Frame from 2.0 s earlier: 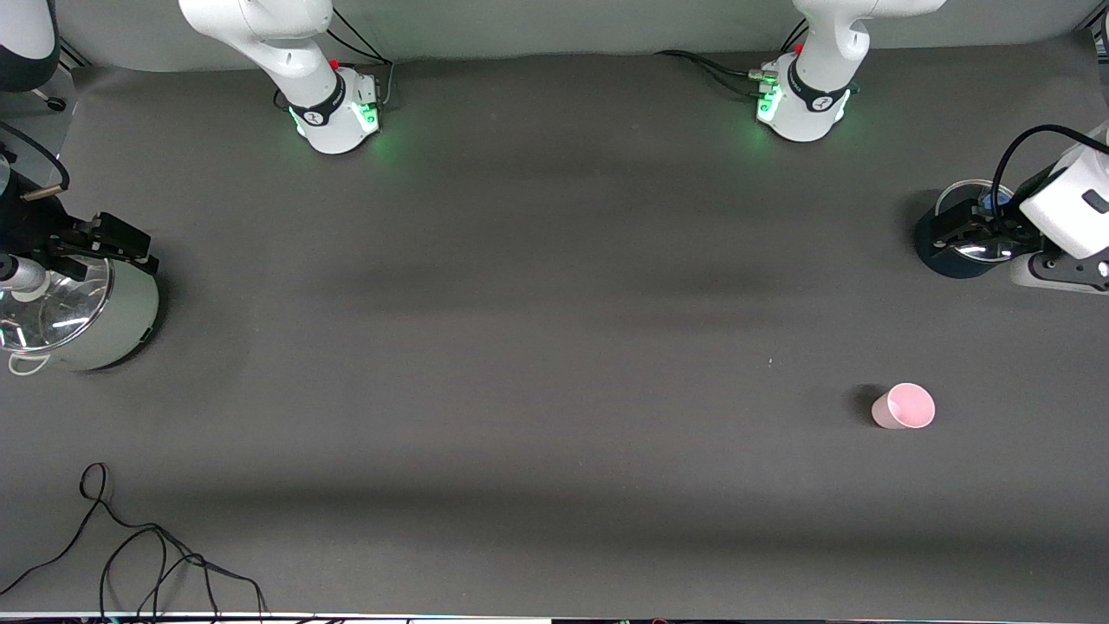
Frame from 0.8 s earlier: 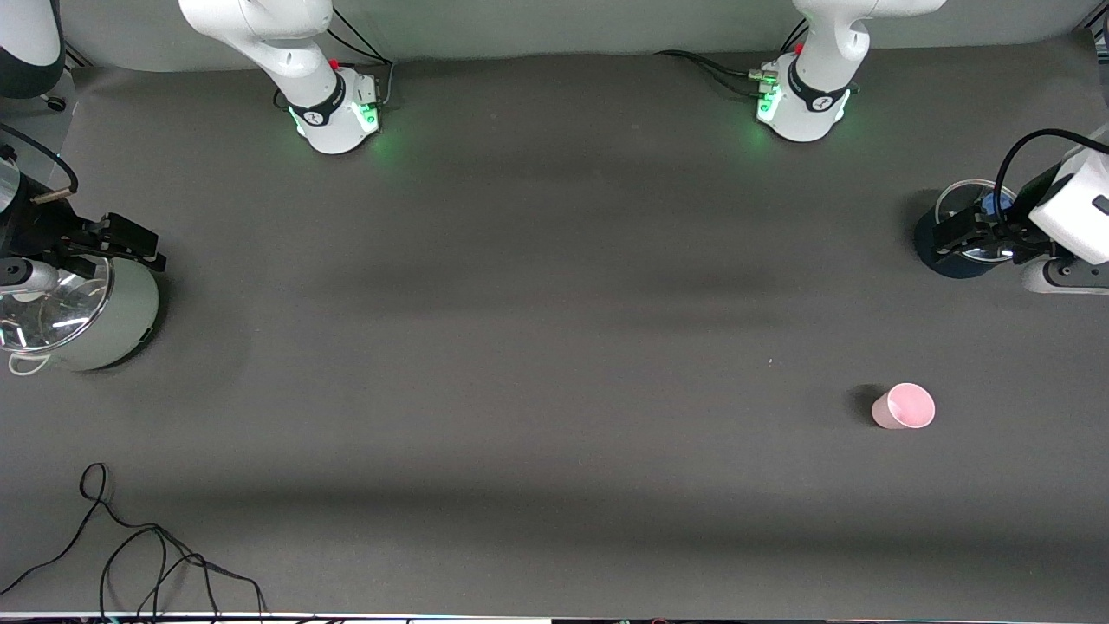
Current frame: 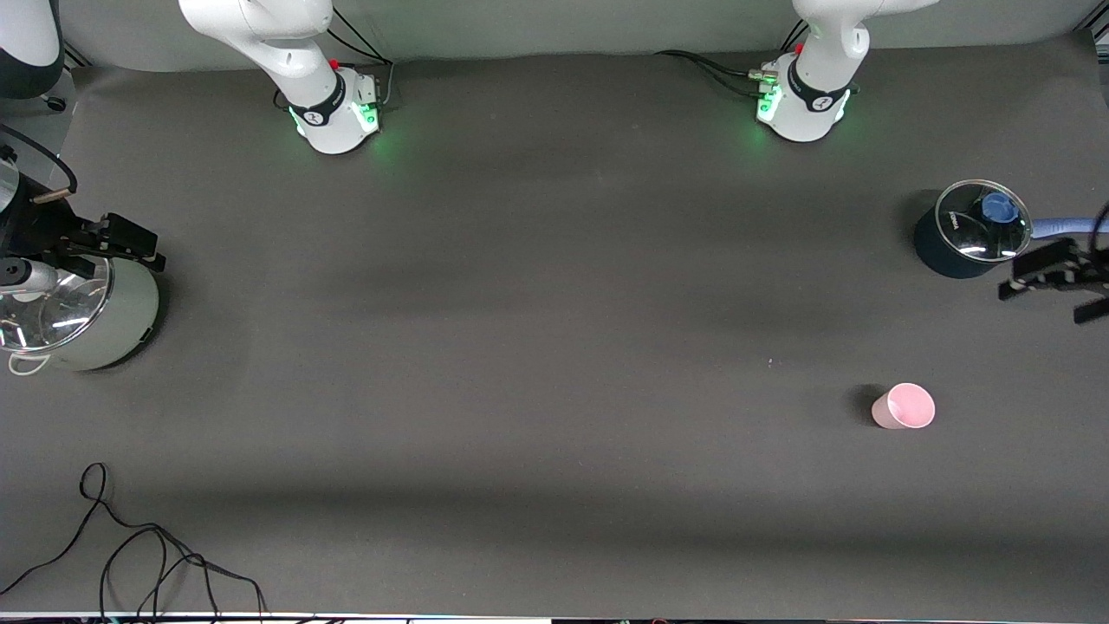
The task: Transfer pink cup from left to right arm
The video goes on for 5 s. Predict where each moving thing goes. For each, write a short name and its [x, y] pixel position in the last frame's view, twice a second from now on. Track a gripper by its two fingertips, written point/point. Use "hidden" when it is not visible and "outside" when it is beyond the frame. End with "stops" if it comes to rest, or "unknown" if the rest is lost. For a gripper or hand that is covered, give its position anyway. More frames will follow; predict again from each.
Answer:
robot's left gripper: [1002, 294]/[1072, 316] [1005, 357]/[1056, 401] [979, 376]/[1011, 427] [940, 386]/[967, 433] [920, 384]/[946, 429] [914, 372]/[938, 417] [908, 370]/[932, 415] [899, 377]/[925, 422] [891, 389]/[917, 433] [883, 392]/[909, 435] [882, 400]/[901, 431]

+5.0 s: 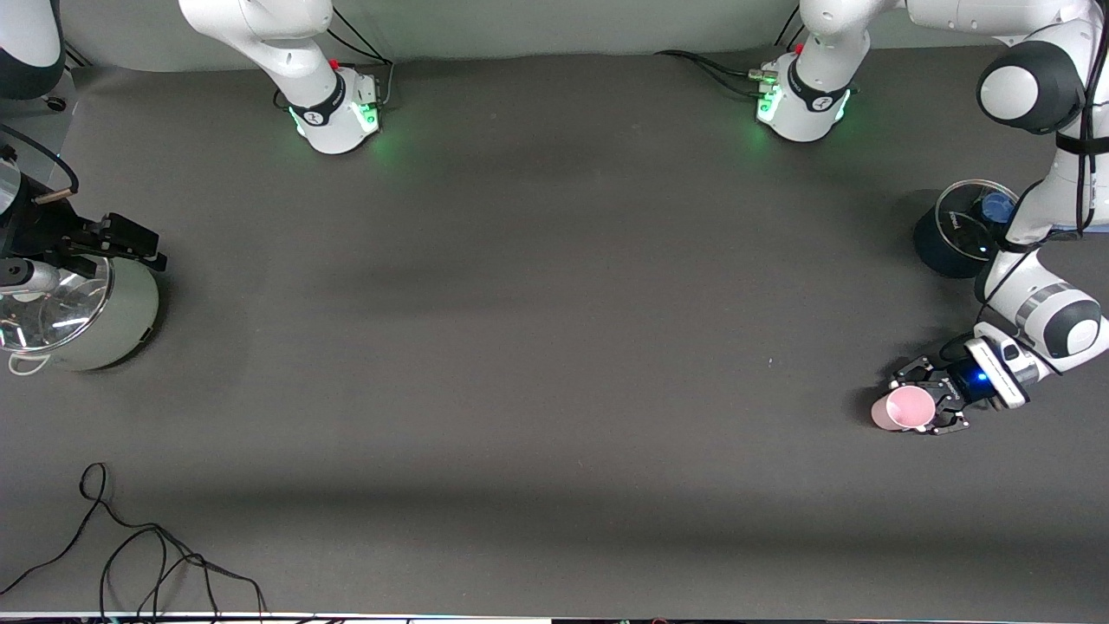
pink cup: [903, 409] [901, 419] [862, 439] [795, 452] [698, 417] [561, 341] [498, 307] [493, 307] [496, 312] stops
robot's left gripper: [882, 400]/[901, 431] [880, 408]/[898, 440] [845, 434]/[865, 470] [770, 440]/[793, 479] [672, 403]/[692, 444] [547, 330]/[564, 372] [481, 292]/[498, 334] [489, 304]/[507, 345] stops
robot's right gripper: [97, 271]/[161, 265] [97, 271]/[161, 265] [96, 271]/[161, 265] [96, 271]/[161, 265] [96, 271]/[161, 265] [96, 272]/[160, 266] [142, 269]/[196, 273] [227, 271]/[276, 289] [361, 288]/[402, 322] [447, 307]/[486, 346] [439, 286]/[478, 328]

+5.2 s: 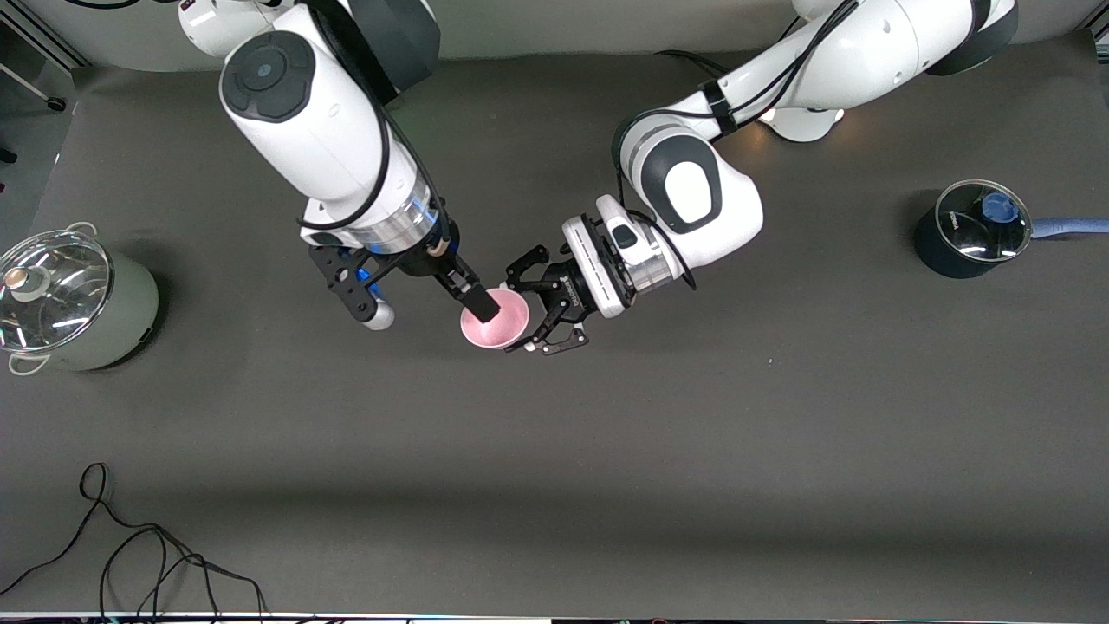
pink cup: [494, 319] [492, 319] [491, 319] [489, 319] [489, 319] [491, 316] [437, 320] [366, 325] [320, 328] [270, 335] [255, 344]
robot's left gripper: [486, 308]/[504, 349] [484, 309]/[502, 350] [482, 308]/[500, 349] [482, 310]/[500, 351] [480, 309]/[500, 353] [484, 304]/[511, 363] [477, 299]/[502, 361] [520, 331]/[548, 390] [544, 345]/[572, 403] [619, 363]/[646, 420] [674, 338]/[689, 396]
robot's right gripper: [451, 271]/[490, 315] [462, 280]/[499, 324] [478, 301]/[493, 319] [480, 306]/[487, 315] [479, 306]/[485, 315] [482, 301]/[489, 309] [474, 297]/[482, 305] [334, 311]/[336, 313] [296, 319]/[298, 320] [249, 332]/[251, 332] [230, 347]/[232, 347]

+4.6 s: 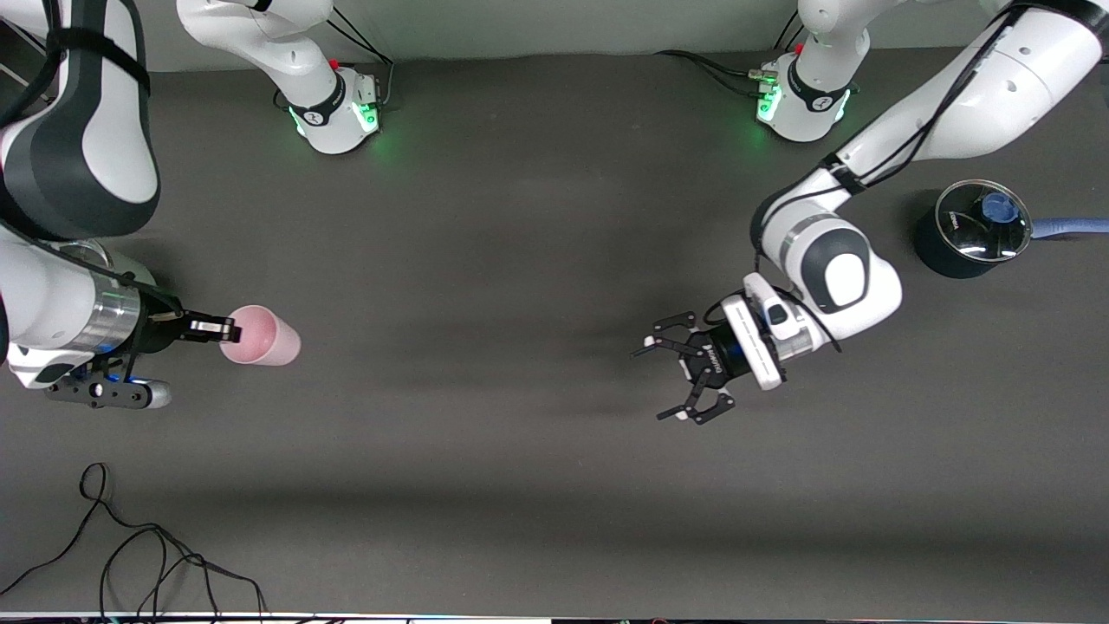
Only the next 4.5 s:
pink cup: [260, 336] [254, 346] [262, 354] [276, 355] [284, 357] stops
robot's left gripper: [629, 361]/[655, 418] [689, 328]/[699, 387] [782, 299]/[783, 356] [867, 289]/[883, 338] [915, 294]/[958, 332] [943, 291]/[1008, 314] [953, 290]/[1025, 294] [976, 291]/[1052, 292] [970, 276]/[1049, 277] [972, 258]/[1055, 259]
robot's right gripper: [236, 334]/[239, 334] [230, 350]/[232, 350] [234, 353]/[236, 353] [253, 353]/[255, 353] [266, 356]/[268, 356] [260, 356]/[278, 356] [211, 344]/[259, 344] [122, 293]/[178, 290] [65, 253]/[130, 250] [70, 257]/[135, 254]

